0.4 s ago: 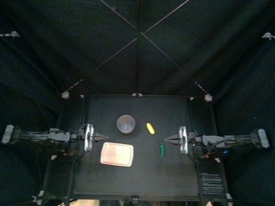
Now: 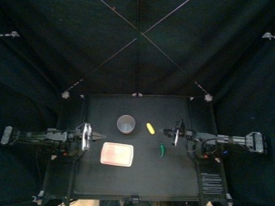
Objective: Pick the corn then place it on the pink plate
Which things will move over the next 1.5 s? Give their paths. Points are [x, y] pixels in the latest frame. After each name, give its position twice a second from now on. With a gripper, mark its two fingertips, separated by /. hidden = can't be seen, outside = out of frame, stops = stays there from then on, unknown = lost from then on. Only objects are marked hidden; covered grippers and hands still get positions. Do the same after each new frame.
right gripper: [159, 131]/[159, 130] [154, 130]/[154, 129] [150, 130]/[151, 129] [150, 132]/[155, 128]

